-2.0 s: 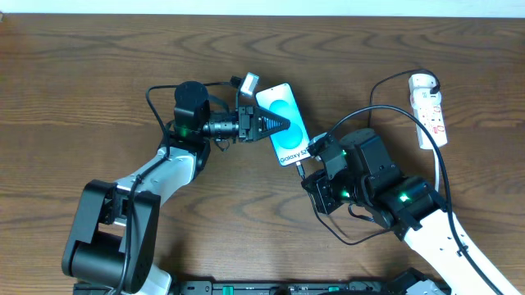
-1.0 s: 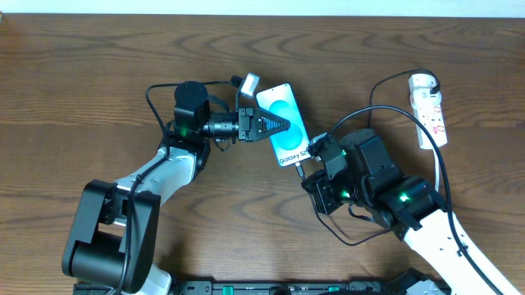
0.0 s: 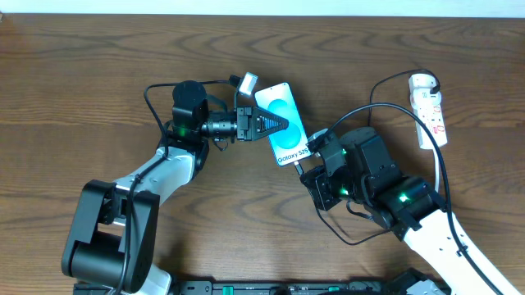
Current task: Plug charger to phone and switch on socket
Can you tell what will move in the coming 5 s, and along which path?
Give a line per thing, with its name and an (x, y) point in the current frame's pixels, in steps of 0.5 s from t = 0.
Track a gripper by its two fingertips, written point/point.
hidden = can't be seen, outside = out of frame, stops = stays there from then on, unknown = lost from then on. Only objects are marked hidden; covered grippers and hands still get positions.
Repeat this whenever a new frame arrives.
blue-screen Galaxy smartphone: (283, 124) (282, 122) (282, 121) (280, 113) (280, 99) (282, 97) (290, 109) (291, 109) (288, 106) (285, 101) (281, 96)
robot's left gripper: (288, 123)/(288, 123) (288, 123)/(288, 123) (287, 121)/(287, 121) (287, 118)/(287, 118) (288, 118)/(288, 118) (290, 127)/(290, 127) (295, 141)/(295, 141) (296, 135)/(296, 135) (295, 134)/(295, 134) (295, 132)/(295, 132) (290, 125)/(290, 124)
robot's right gripper: (302, 178)/(302, 178) (302, 175)/(302, 175) (301, 171)/(301, 171) (296, 163)/(296, 163) (290, 152)/(290, 152) (287, 142)/(293, 138) (302, 161)/(321, 151) (308, 175)/(334, 165) (285, 180)/(312, 166) (289, 167)/(293, 166) (286, 152)/(286, 152)

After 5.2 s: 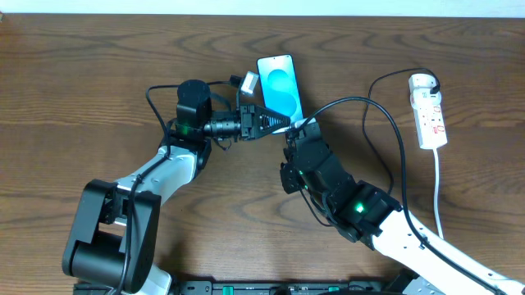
blue-screen Galaxy smartphone: (280, 94) (279, 89) (282, 88) (292, 98) (291, 98) (312, 107) (312, 133) (309, 136) (307, 137) (304, 137) (300, 135)
black charging cable: (374, 151) (373, 149) (373, 149) (374, 151) (376, 151) (381, 153) (385, 157) stops
robot's left gripper: (290, 122)/(290, 121) (291, 120)/(291, 120) (295, 118)/(295, 118) (302, 129)/(302, 129) (302, 128)/(302, 127) (319, 137)/(320, 137) (316, 160)/(317, 160) (314, 163)/(314, 163) (309, 164)/(317, 161) (302, 164)/(316, 159) (292, 160)/(311, 154)
robot's right gripper: (285, 148)/(285, 148) (284, 143)/(284, 143) (278, 141)/(290, 138) (293, 163)/(327, 151) (336, 174)/(381, 158) (345, 176)/(392, 164) (349, 180)/(396, 170) (344, 178)/(391, 169) (340, 176)/(386, 168) stops

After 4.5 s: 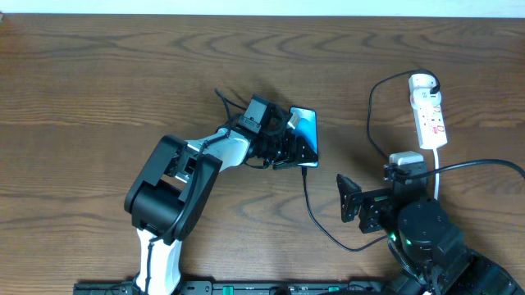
robot's left gripper: (302, 164)/(316, 159) (292, 160)/(311, 154) (286, 157)/(306, 152) (265, 156)/(293, 153) (190, 120)/(233, 117) (132, 168)/(181, 162) (127, 200)/(176, 194) (120, 207)/(170, 201) (95, 233)/(146, 223) (94, 256)/(144, 243) (94, 257)/(144, 244)
robot's right gripper: (339, 176)/(386, 168) (338, 177)/(385, 169) (333, 174)/(380, 167) (322, 168)/(368, 164) (325, 170)/(369, 167) (382, 152)/(382, 152) (456, 139)/(456, 139) (466, 112)/(466, 112) (445, 103)/(445, 103) (443, 105)/(443, 105) (440, 106)/(440, 106)

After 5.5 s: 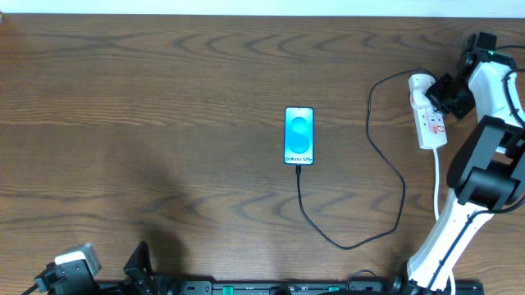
robot's left gripper: (94, 256)/(144, 244) (90, 265)/(140, 253) (83, 282)/(133, 269) stops
robot's right gripper: (437, 108)/(437, 108) (438, 117)/(438, 117) outside outside (456, 89)/(456, 89) (454, 101)/(454, 101) (448, 106)/(448, 106) (446, 107)/(446, 107) (441, 107)/(441, 107) stops

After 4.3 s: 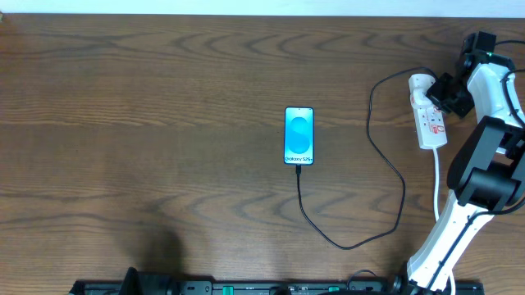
robot's right gripper: (441, 105)/(441, 105) (441, 105)/(441, 105) (441, 109)/(441, 109) (442, 108)/(442, 108) (440, 104)/(440, 104) (437, 107)/(437, 107) (483, 85)/(483, 85) (478, 86)/(478, 86) (452, 110)/(452, 110) (449, 105)/(449, 105) (443, 105)/(443, 105)

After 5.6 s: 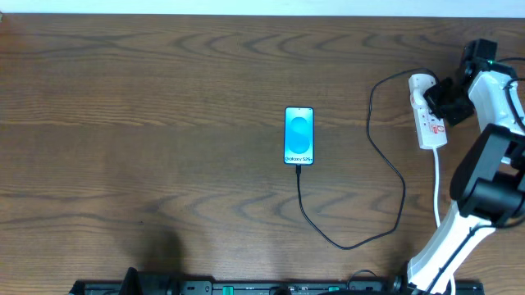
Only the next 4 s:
robot's left gripper: (82, 283)/(132, 269) (82, 283)/(132, 269) (80, 287)/(130, 269) (72, 279)/(122, 260) (84, 217)/(130, 200) (111, 181)/(150, 166) (121, 177)/(158, 163) stops
robot's right gripper: (437, 110)/(437, 110) outside outside outside outside outside outside outside outside

